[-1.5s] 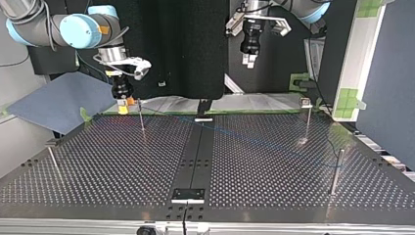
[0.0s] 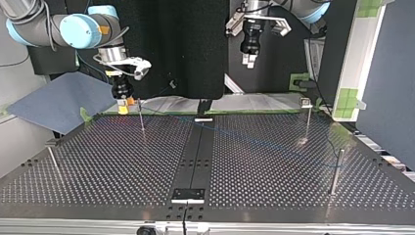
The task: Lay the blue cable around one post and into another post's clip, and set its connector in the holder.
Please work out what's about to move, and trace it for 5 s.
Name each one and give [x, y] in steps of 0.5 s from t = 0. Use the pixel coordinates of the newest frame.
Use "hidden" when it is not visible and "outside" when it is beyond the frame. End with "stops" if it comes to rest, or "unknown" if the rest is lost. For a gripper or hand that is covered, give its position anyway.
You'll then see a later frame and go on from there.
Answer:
cable connector: [172, 84] [163, 81] [169, 82] [178, 85] [159, 82] [153, 82] [179, 85] [171, 83] [162, 82] [174, 84] [148, 81]

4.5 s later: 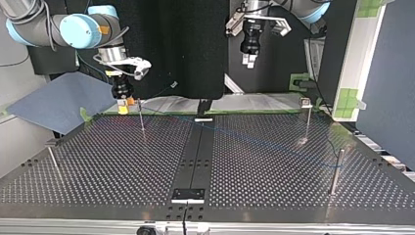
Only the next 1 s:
cable connector: [174, 84] [148, 81] [170, 82]

